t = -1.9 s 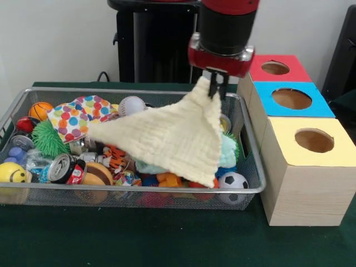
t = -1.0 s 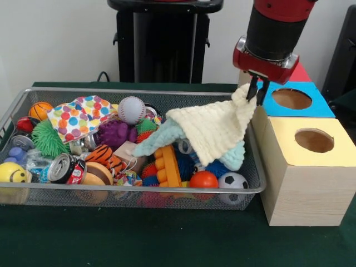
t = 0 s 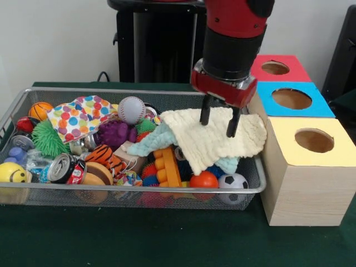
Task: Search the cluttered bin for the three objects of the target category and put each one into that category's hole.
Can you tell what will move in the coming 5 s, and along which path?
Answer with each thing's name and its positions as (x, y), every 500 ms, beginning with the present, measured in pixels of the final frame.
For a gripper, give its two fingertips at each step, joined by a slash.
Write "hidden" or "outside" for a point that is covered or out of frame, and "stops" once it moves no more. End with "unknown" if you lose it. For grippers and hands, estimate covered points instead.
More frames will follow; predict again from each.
cream cloth: (213, 135) (196, 141) (188, 145) (188, 145) (188, 142) (188, 139) (178, 135) (168, 131) (163, 128) (170, 137) (172, 137)
light blue cloth: (186, 144) (174, 148) (165, 151) (165, 150) (168, 148) (171, 145) (162, 141) (151, 137) (149, 134) (154, 145) (155, 145)
gripper: (221, 134)/(202, 125) (195, 163)/(178, 154) (185, 168)/(168, 159) (185, 169)/(168, 161) (190, 155)/(172, 147) (190, 141)/(173, 134) (176, 139)/(159, 132) (143, 137)/(128, 130) (120, 136)/(105, 128) (123, 140)/(108, 133) (130, 143)/(115, 136)

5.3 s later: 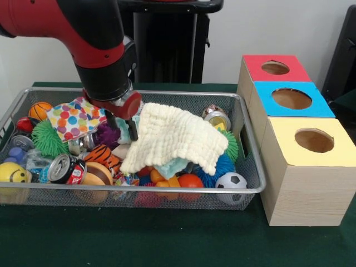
tiger-striped soft toy: (103, 159) (103, 159) (103, 159) (103, 159) (103, 159) (103, 159) (104, 159) (107, 160) (111, 162) (114, 162) (115, 162)
gripper: (125, 133)/(109, 125) (98, 121)/(79, 112) (77, 130)/(58, 120) (87, 151)/(68, 142) (102, 161)/(83, 153) (107, 164)/(88, 156) (110, 166)/(91, 158) (115, 170)/(97, 163) (114, 171)/(97, 164) (106, 168)/(106, 168) (106, 168)/(106, 168)

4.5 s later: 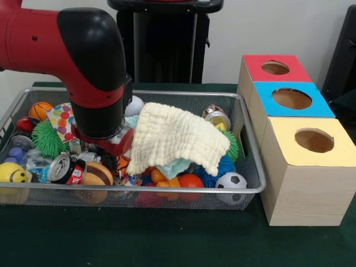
tiger-striped soft toy: (115, 162) (115, 162) (111, 161) (111, 161) (111, 161) (111, 162) (114, 165) (113, 171) hidden hidden hidden
gripper: (106, 168)/(106, 168) (106, 168)/(106, 168) (116, 172)/(98, 164) (116, 172)/(98, 164) (117, 172)/(99, 164) (117, 171)/(99, 164) (120, 177)/(102, 169) (116, 184)/(102, 178) (110, 182)/(110, 182) stops

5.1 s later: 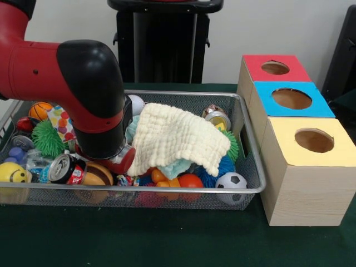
tiger-striped soft toy: hidden hidden hidden hidden (117, 157) (135, 138) (161, 123) (193, 116) (240, 122) (252, 128) (244, 115)
gripper: (110, 182)/(110, 182) (109, 180)/(109, 180) (110, 178)/(110, 178) (111, 176)/(111, 176) (117, 163)/(117, 163) (132, 147)/(132, 147) (154, 134)/(154, 134) (182, 127)/(182, 127) (234, 131)/(234, 131) (253, 142)/(253, 142) (243, 128)/(243, 128)

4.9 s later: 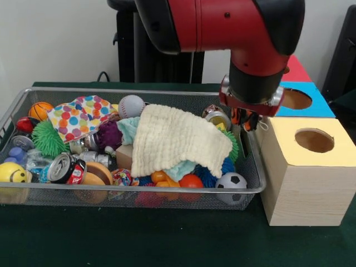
tiger-striped soft toy: (245, 117) (235, 93) (228, 48) (235, 14) (260, 14) (294, 33) (294, 49) (279, 52) (266, 60) (260, 70) (258, 68)
gripper: (243, 128)/(243, 128) (232, 104)/(232, 104) (223, 62)/(223, 62) (227, 21)/(227, 21) (259, 28)/(259, 28) (293, 48)/(293, 48) (291, 63)/(291, 63) (277, 63)/(277, 63) (261, 71)/(261, 71) (255, 81)/(255, 81) (254, 79)/(254, 79)

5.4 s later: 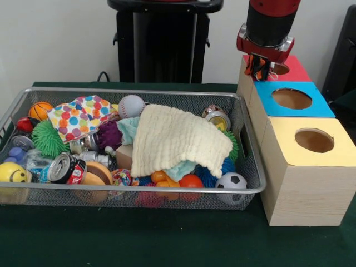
tiger-striped soft toy: (259, 67) (275, 64) (289, 62) (290, 62) (288, 61) (283, 60) (280, 61) (280, 62) (277, 64) stops
gripper: (255, 77)/(255, 77) (271, 75)/(271, 75) (288, 73)/(288, 73) (288, 73)/(288, 73) (287, 72)/(287, 72) (284, 72)/(267, 67) (282, 72)/(265, 67) (281, 72)/(265, 67) (268, 60)/(251, 55) (250, 40)/(232, 33) (246, 41)/(227, 34)

